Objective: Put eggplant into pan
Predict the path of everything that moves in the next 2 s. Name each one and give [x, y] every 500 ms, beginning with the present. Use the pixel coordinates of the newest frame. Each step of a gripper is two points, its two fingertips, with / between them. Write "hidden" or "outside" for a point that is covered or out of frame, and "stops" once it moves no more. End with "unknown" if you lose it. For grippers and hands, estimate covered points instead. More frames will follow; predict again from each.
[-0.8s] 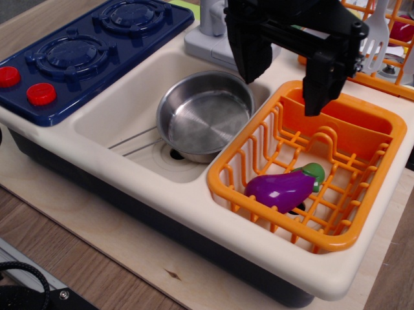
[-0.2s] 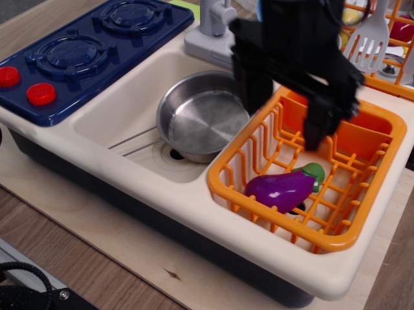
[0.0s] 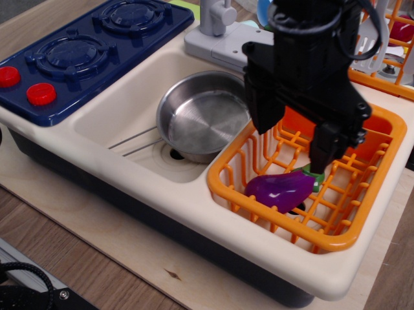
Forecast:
purple toy eggplant: [285, 189] [285, 189] [282, 192] [284, 185] [276, 142]
black robot gripper: [263, 132]/[317, 172] [258, 155]/[302, 199] [255, 177]/[289, 221] [269, 175]/[293, 210] [266, 134]/[288, 168]

